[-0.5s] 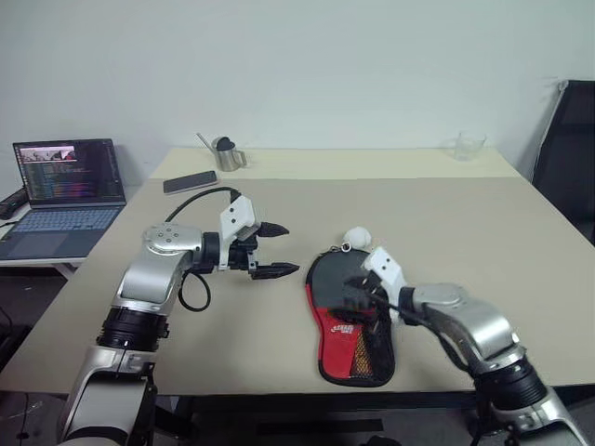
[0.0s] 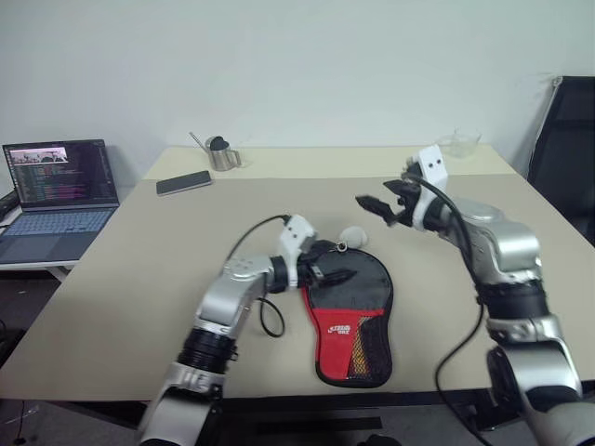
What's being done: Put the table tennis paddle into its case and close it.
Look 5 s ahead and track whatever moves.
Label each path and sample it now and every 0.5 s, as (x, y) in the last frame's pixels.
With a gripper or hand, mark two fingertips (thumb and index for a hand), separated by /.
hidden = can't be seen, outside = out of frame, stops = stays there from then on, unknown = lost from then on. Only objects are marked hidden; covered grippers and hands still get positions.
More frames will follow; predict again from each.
red and black paddle case: (351, 316) (351, 316) (351, 316) (352, 316) (352, 316) (358, 317) (362, 316) (367, 318) stops
white plush zipper charm: (355, 239) (353, 239) (352, 239) (351, 239) (353, 241) (373, 236) (416, 234) (430, 267) (431, 331) (429, 392) (426, 384)
left gripper: (357, 272)/(338, 245) (358, 279)/(341, 257) (360, 287)/(344, 270) (362, 290)/(347, 277) (359, 292)/(345, 279) (369, 288)/(355, 277) (377, 286)/(363, 278) (382, 285)/(369, 278) (386, 284)/(374, 278) stops
right gripper: (356, 198)/(383, 183) (351, 214)/(370, 201) (346, 230)/(357, 219) (343, 240)/(349, 230) (345, 241)/(349, 234) (365, 233)/(368, 227) (408, 230)/(411, 223) (423, 266)/(426, 262) (428, 334)/(431, 326) (423, 400)/(428, 386) (420, 388)/(424, 376)
human hand: outside outside outside (1, 236)/(47, 276) (4, 226)/(50, 278) (27, 214)/(88, 273) (0, 288)/(69, 325) (0, 299)/(18, 324) (2, 291)/(32, 326) (3, 276)/(48, 320) (3, 276)/(48, 319)

